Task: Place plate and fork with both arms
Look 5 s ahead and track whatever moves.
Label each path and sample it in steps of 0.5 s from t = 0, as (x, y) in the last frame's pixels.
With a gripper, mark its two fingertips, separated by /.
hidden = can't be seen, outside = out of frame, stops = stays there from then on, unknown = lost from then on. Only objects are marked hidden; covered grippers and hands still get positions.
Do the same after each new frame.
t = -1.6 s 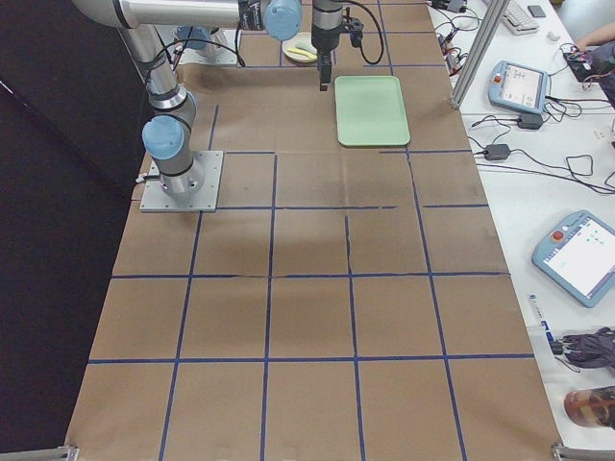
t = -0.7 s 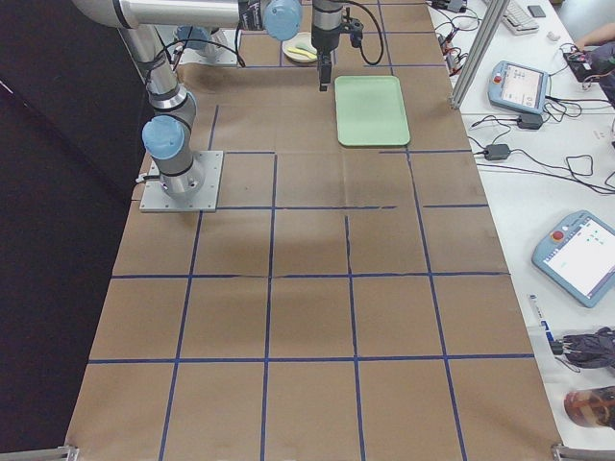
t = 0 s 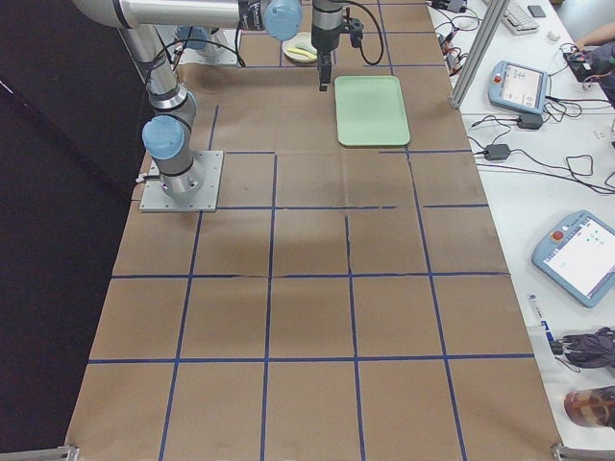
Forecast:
round white plate: (305, 48) (305, 48) (305, 48) (305, 48) (305, 48) (305, 48) (305, 48) (309, 48) (315, 50) (333, 61) (354, 76)
yellow plastic fork: (303, 52) (303, 52) (303, 52) (303, 52) (303, 52) (303, 52) (303, 52) (307, 53) (314, 55) (334, 66) (355, 81)
pale green spoon: (307, 47) (307, 47) (307, 47) (307, 47) (307, 47) (307, 47) (307, 47) (311, 48) (317, 49) (335, 60) (355, 75)
robot's left gripper: outside outside/(316, 1) (322, 5)/(314, 13) (317, 15)/(308, 20) (320, 28)/(310, 30) (321, 32)/(312, 35) (318, 36)/(312, 38) (316, 37)/(316, 37) (323, 39)/(323, 39) (337, 49)/(337, 49) (357, 68)/(357, 69)

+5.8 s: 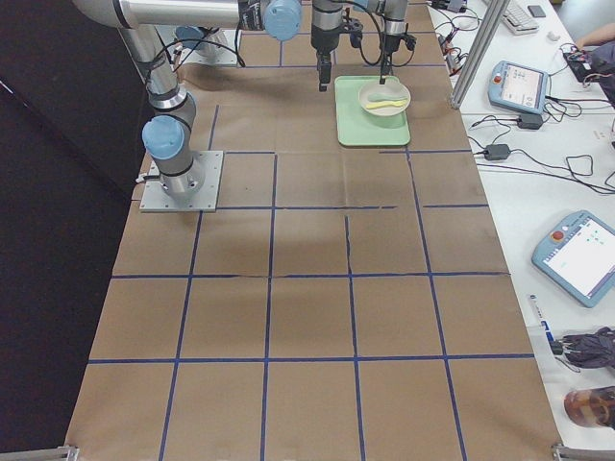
robot's left gripper: (382, 82)/(382, 82) (374, 73)/(375, 78) (351, 29)/(352, 37) outside outside outside outside outside stops
robot's right gripper: (321, 71)/(322, 90) (321, 71)/(322, 90) (321, 71)/(322, 90) (323, 69)/(324, 89) (337, 70)/(338, 89) (363, 63)/(365, 80) (383, 63)/(385, 79) (391, 80)/(394, 94) (390, 96)/(391, 106) (384, 105)/(386, 114) (382, 108)/(384, 116)

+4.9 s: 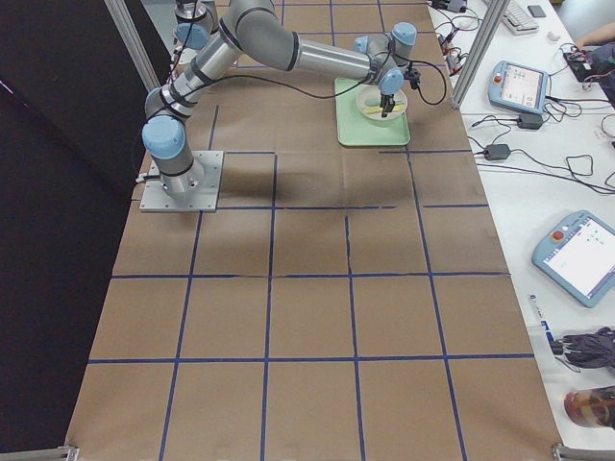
yellow plastic fork: (384, 109) (384, 109) (384, 109) (387, 97) (386, 114) (385, 132) (384, 140) stops
robot's right gripper: (382, 108)/(383, 116) (383, 111)/(384, 114) (384, 108)/(385, 111) (386, 97)/(386, 100) (388, 113)/(388, 114) (384, 131)/(384, 131) (385, 132)/(385, 132) (382, 111)/(385, 124) (362, 85)/(367, 104) (334, 69)/(337, 88) (322, 68)/(324, 87)

